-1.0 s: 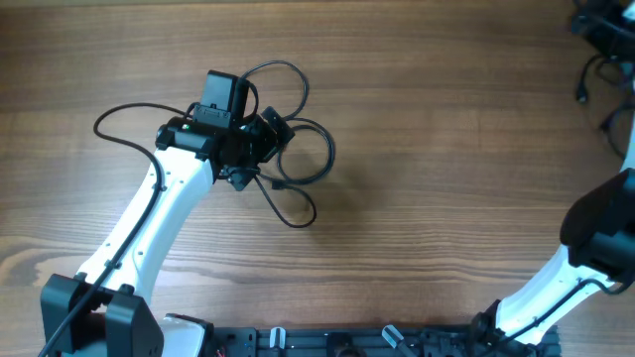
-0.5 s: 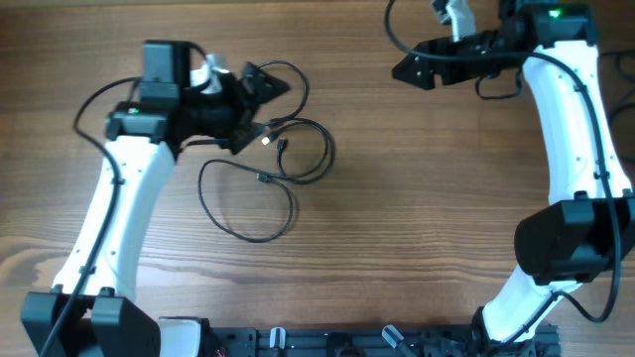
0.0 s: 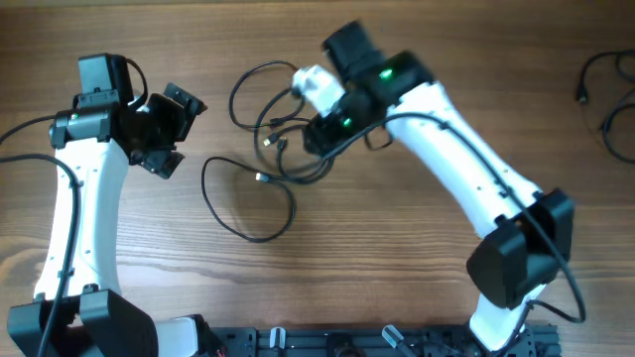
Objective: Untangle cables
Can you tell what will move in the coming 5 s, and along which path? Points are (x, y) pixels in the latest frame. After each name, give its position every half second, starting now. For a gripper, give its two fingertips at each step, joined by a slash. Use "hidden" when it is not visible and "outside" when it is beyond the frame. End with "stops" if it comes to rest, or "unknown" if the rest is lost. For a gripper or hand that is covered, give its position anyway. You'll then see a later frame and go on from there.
black cable with silver plug: (268, 182) (268, 182) (268, 182) (266, 179) (382, 89) (575, 82) (581, 96) (550, 103) (533, 105) stops
black cable with black plugs: (285, 119) (285, 119) (285, 119) (285, 119) (286, 121) (289, 120) (290, 120) (290, 120) (290, 120) (290, 119) (299, 107)
robot's left gripper: (182, 154)/(204, 109) (159, 153)/(179, 106) stops
robot's right gripper: (307, 148)/(326, 127) (260, 178)/(267, 152) (264, 186)/(269, 163) (273, 174)/(273, 174) (436, 30)/(437, 30) outside outside outside/(555, 0) (303, 100)/(330, 79) (306, 113)/(308, 110) (300, 122)/(301, 120)

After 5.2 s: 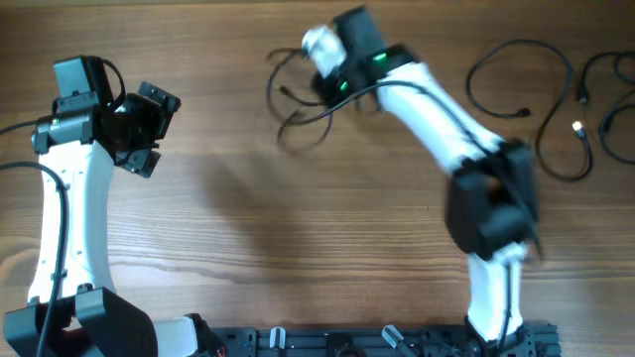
black cable with black plugs: (306, 99) (557, 165) (589, 173) (566, 166) stops
robot's left gripper: (159, 153)/(179, 106) (159, 153)/(179, 106) (159, 153)/(179, 106) (159, 153)/(179, 106) (159, 153)/(178, 106) (159, 153)/(178, 106) (159, 153)/(178, 106) (159, 153)/(178, 106) (130, 153)/(161, 108) (165, 170)/(218, 170) (180, 189)/(230, 191)
robot's right gripper: (314, 87)/(314, 86) outside (524, 63)/(573, 82) (487, 137)/(550, 121) (467, 165)/(530, 155) (448, 183)/(502, 175) (444, 186)/(497, 179) stops

